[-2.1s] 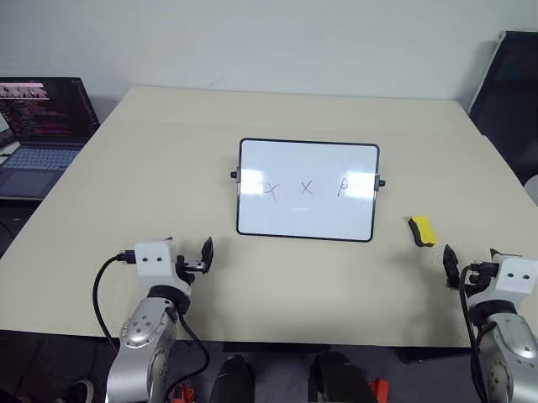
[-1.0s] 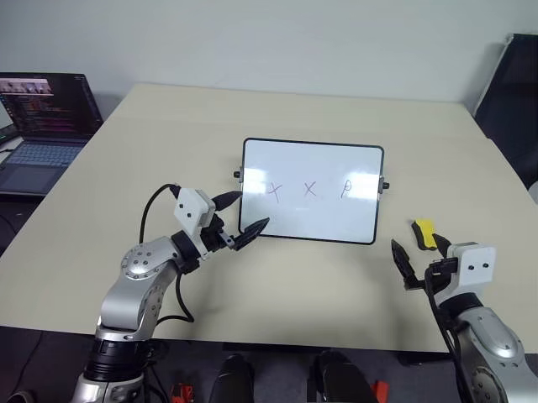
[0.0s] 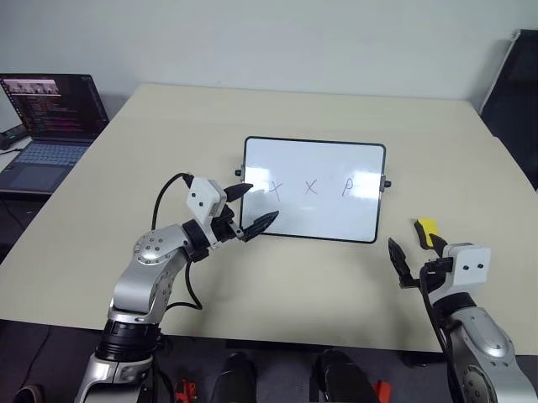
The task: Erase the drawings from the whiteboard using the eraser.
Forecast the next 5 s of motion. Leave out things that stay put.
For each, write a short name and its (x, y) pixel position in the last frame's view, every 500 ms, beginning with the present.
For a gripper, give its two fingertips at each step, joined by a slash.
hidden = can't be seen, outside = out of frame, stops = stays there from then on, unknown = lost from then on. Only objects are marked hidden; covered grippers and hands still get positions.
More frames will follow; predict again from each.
yellow and black eraser: (423, 231) (423, 231) (423, 231) (423, 231) (423, 231) (416, 231) (404, 232) (367, 215) (348, 196) (345, 183) (345, 186)
left gripper: (254, 185)/(279, 211) (256, 187)/(280, 213) (268, 189)/(288, 218) (294, 193)/(305, 233) (301, 196)/(310, 239) (288, 200)/(301, 240) (268, 206)/(288, 239) (262, 197)/(283, 229) (266, 191)/(286, 224) (273, 192)/(292, 225) (272, 193)/(291, 226)
right gripper: (389, 238)/(430, 233) (391, 241)/(432, 237) (403, 238)/(446, 235) (410, 228)/(450, 224) (407, 220)/(436, 217) (400, 221)/(423, 220) (387, 224)/(409, 222) (350, 211)/(370, 206) (335, 196)/(352, 188) (336, 187)/(351, 178) (337, 190)/(351, 181)

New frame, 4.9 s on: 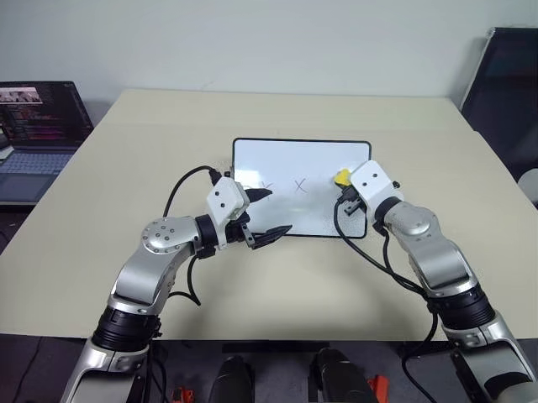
yellow and black eraser: (346, 181) (340, 205) (332, 218) (320, 206) (308, 185) (310, 182) (317, 177) (319, 183) (322, 189) (321, 195) (317, 195)
left gripper: (273, 192)/(293, 226) (265, 197)/(286, 228) (230, 201)/(258, 224) (230, 197)/(258, 220) (232, 193)/(261, 215) (237, 197)/(264, 221) (240, 201)/(266, 226) (241, 201)/(267, 225) stops
right gripper: (338, 186)/(352, 176) (331, 209)/(346, 199) (313, 216)/(332, 207) (302, 205)/(319, 196) (292, 185)/(308, 175) (299, 186)/(313, 174) (308, 183)/(320, 170) (311, 189)/(321, 175) (314, 194)/(322, 179) (314, 201)/(320, 184) (309, 200)/(315, 183)

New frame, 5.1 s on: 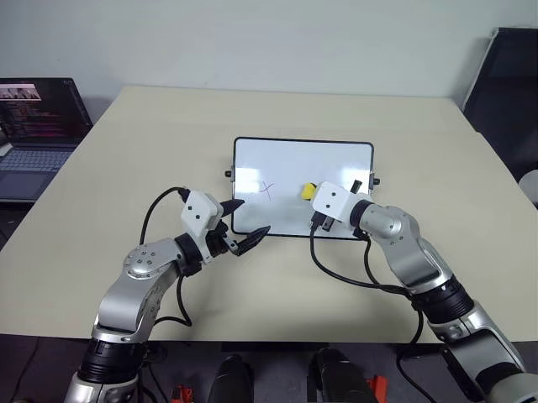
yellow and black eraser: (316, 195) (309, 206) (294, 206) (270, 185) (269, 192) (277, 205) (282, 179) (282, 214) (348, 220) (415, 224) (417, 230)
left gripper: (245, 201)/(271, 226) (219, 202)/(247, 225) (197, 202)/(226, 223) (207, 199)/(233, 224) (213, 201)/(238, 227) (217, 203)/(241, 229) (218, 204)/(242, 230) (218, 205)/(242, 231) (256, 198)/(275, 230) (309, 196)/(319, 236) (337, 212)/(338, 256)
right gripper: (308, 200)/(314, 183) (295, 209)/(306, 195) (276, 207)/(291, 195) (260, 190)/(269, 175) (262, 199)/(269, 183) (270, 212)/(274, 196) (274, 186)/(279, 170) (276, 222)/(278, 206) (337, 221)/(349, 212) (398, 217)/(421, 215) (403, 221)/(425, 217)

